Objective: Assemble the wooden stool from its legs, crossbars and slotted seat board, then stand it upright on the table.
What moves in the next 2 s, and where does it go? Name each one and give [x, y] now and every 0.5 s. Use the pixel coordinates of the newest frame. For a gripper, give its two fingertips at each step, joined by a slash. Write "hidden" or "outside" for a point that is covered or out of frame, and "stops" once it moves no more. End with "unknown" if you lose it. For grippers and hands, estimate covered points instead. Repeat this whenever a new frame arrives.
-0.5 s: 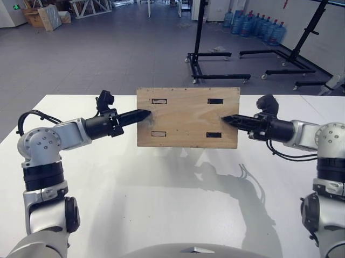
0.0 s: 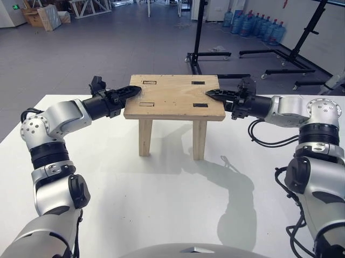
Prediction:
left gripper: [142, 89]/[141, 96] [145, 86]/[144, 101] [149, 84]/[146, 107] [116, 81]/[98, 91] [90, 80]/[60, 77]
right gripper: [205, 93]/[206, 100] [205, 85]/[205, 102] [204, 78]/[204, 103] [236, 83]/[253, 94] [262, 87]/[291, 86]

